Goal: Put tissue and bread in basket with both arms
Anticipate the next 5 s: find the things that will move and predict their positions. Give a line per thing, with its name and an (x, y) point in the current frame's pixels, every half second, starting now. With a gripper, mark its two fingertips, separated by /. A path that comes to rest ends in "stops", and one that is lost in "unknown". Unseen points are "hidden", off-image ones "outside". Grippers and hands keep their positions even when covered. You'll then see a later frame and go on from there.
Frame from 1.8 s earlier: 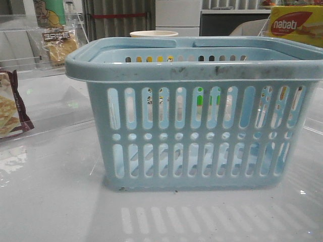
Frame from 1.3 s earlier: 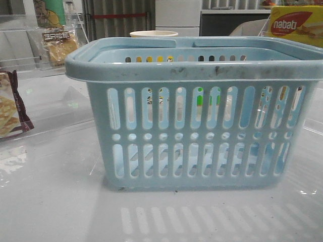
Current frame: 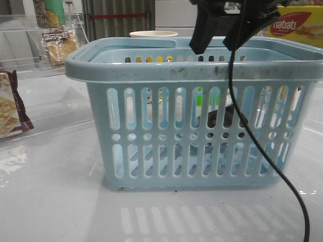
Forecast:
packaged bread: (60, 46) (60, 46) (60, 46) (60, 46) (60, 46) (60, 46) (59, 45) hidden hidden hidden (173, 92)
black tissue pack: (223, 122) (224, 158) stops
left gripper: outside outside outside outside (29, 24)/(21, 19) (55, 41)/(47, 35) (64, 37)/(52, 40) outside outside outside (181, 60)/(161, 55)

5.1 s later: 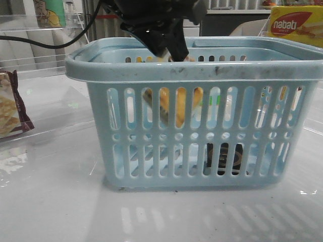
packaged bread: (173, 92) (179, 120) stops
left gripper: (181, 60)/(161, 55) (172, 12)/(146, 9) outside outside outside outside outside outside outside outside outside

